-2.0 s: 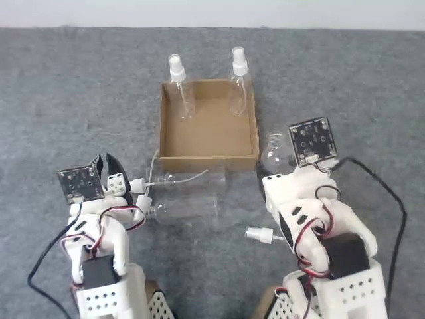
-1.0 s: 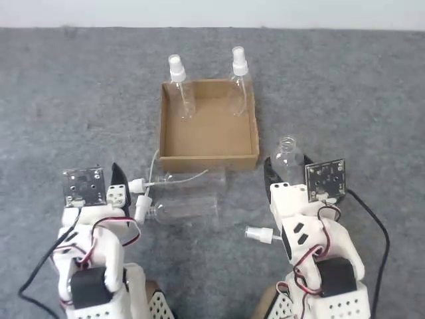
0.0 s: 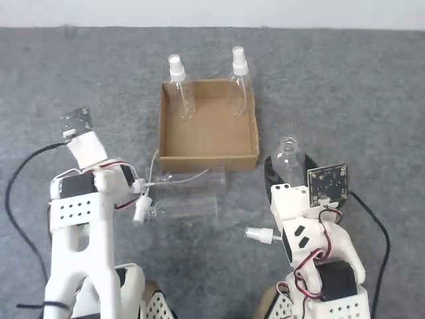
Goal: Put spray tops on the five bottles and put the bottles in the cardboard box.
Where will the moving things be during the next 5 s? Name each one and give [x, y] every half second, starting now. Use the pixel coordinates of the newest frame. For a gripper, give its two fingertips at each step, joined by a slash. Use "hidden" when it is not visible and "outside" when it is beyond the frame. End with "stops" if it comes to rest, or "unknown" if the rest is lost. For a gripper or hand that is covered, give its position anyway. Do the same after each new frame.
clear plastic bottle: [289, 165] [289, 165] [289, 165] [288, 165] [288, 165] [288, 165] [288, 165] [285, 167] [275, 170] [266, 174] [263, 175]
white spray top with tube: [156, 183] [156, 183] [156, 183] [146, 187] [127, 182] [108, 177] [87, 171] [79, 163] [79, 150] [76, 142] [79, 146]
clear plastic bottle: [193, 181] [193, 181] [193, 181] [192, 183] [192, 195] [192, 207] [191, 208] [190, 205] stops
clear plastic bottle: [184, 209] [184, 209] [184, 209] [184, 209] [186, 240] [187, 270] [188, 282] stops
left gripper: [116, 173]/[131, 169] [121, 183]/[134, 171] [121, 193]/[133, 178] [121, 195]/[129, 183] [103, 184]/[111, 173] [84, 174]/[92, 162] [63, 165]/[72, 153] [54, 151]/[63, 138] [54, 132]/[62, 121] [51, 125]/[57, 114] [51, 127]/[58, 116]
right gripper: [269, 156]/[305, 154] [269, 156]/[305, 154] [269, 156]/[305, 154] [268, 158]/[304, 156] [268, 158]/[304, 156] [268, 158]/[304, 156] [268, 158]/[304, 156] [265, 160]/[301, 156] [255, 166]/[289, 160] [247, 172]/[280, 163] [244, 172]/[276, 162]

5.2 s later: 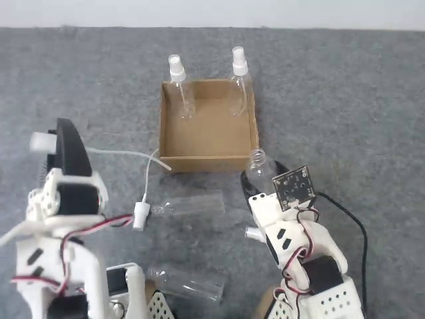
clear plastic bottle: [262, 175] [251, 179] [226, 187] [222, 190] stops
white spray top with tube: [82, 148] [84, 150] [94, 149] [112, 149] [128, 150] [160, 159] [186, 168] [197, 175] [204, 180] stops
left gripper: [52, 130]/[60, 118] [54, 132]/[62, 122] [63, 130]/[71, 120] [86, 128]/[94, 119] [105, 128]/[114, 119] [141, 132]/[152, 127] [174, 143]/[187, 140] [191, 156]/[207, 154] [199, 166]/[217, 164] [187, 160]/[209, 160] [175, 156]/[199, 156]
right gripper: [244, 171]/[275, 161] [232, 177]/[262, 163] [206, 190]/[230, 166] [202, 193]/[225, 169] [199, 195]/[222, 170] stops

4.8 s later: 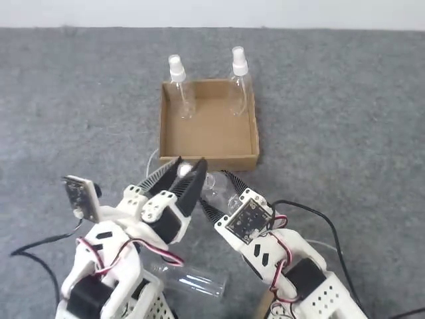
white spray top with tube: [202, 180] [201, 181] [201, 181] [201, 181] [201, 181] [204, 181] [204, 183] [202, 185] [202, 184] [204, 184] [217, 188]
left gripper: [180, 157]/[204, 158] [168, 154]/[191, 153] [157, 151]/[179, 147] [178, 154]/[199, 153] [183, 148]/[205, 148] [196, 153]/[218, 156] [187, 152]/[210, 154] [152, 146]/[176, 144] [122, 143]/[144, 136] [158, 157]/[179, 155] [189, 165]/[210, 169]

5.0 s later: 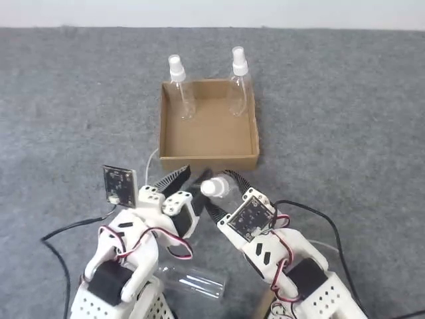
clear plastic bottle: [228, 191] [225, 195] [225, 195] [226, 195] [232, 193] [227, 165] [219, 140] [200, 127] [180, 114] [185, 102] [184, 107]
white spray top with tube: [217, 188] [214, 195] [214, 195] [216, 194] [220, 191] [216, 166] [208, 142] [189, 119] [170, 96] [181, 81] [181, 86]
clear plastic bottle: [187, 205] [186, 205] [185, 205] [184, 203] [188, 217] [186, 214] stops
clear bottle with white spray top: [181, 90] [181, 90] [181, 90] [181, 90] [181, 90] [181, 90] [181, 90] [181, 90] [181, 90] [181, 82] [177, 80]
left gripper: [189, 165]/[210, 169] [177, 161]/[199, 161] [114, 150]/[133, 140] [96, 166]/[114, 155] [100, 167]/[118, 157] [100, 167]/[118, 157] [100, 167]/[118, 157] [103, 170]/[121, 161] [106, 173]/[123, 164] stops
right gripper: [204, 195]/[224, 170] [199, 199]/[220, 173] [201, 200]/[220, 174] [203, 199]/[223, 173] [209, 197]/[228, 172] [201, 166]/[223, 143] [191, 139]/[215, 117] [176, 123]/[203, 107] [162, 107]/[190, 97] [171, 109]/[199, 100] [170, 112]/[199, 102]

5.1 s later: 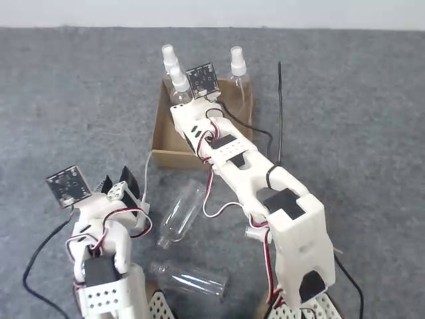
left gripper: [108, 175]/[125, 166] [108, 175]/[125, 166] [108, 175]/[125, 166] [108, 175]/[125, 166] [109, 175]/[127, 166] [112, 174]/[129, 165] [112, 174]/[129, 165] [112, 174]/[129, 165] [88, 175]/[105, 164] [72, 176]/[88, 163] [72, 176]/[88, 163]
right gripper: [170, 112]/[199, 103] [169, 115]/[199, 104] [168, 117]/[199, 106] [169, 118]/[202, 107] [172, 115]/[206, 105] [177, 109]/[211, 100] [203, 129]/[235, 119] [230, 149]/[260, 138] [217, 166]/[245, 152] [181, 202]/[203, 182] [181, 208]/[203, 191]

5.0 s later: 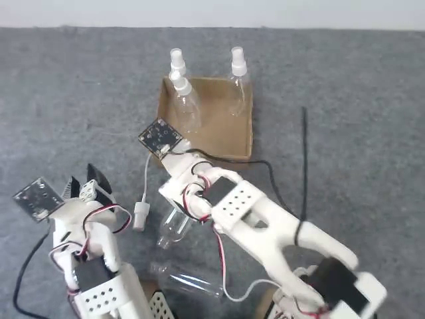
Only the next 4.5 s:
clear plastic bottle: [184, 213] [198, 226] [207, 234] [207, 234] [208, 234] [212, 229] [229, 214] hidden hidden hidden
right gripper: [181, 208]/[203, 191] [208, 213]/[227, 198] [226, 214]/[244, 200] [224, 216]/[242, 199] [205, 237]/[218, 214] [208, 241]/[221, 218] [225, 225]/[238, 203] [225, 221]/[239, 199] [212, 224]/[226, 203] [205, 226]/[218, 204]

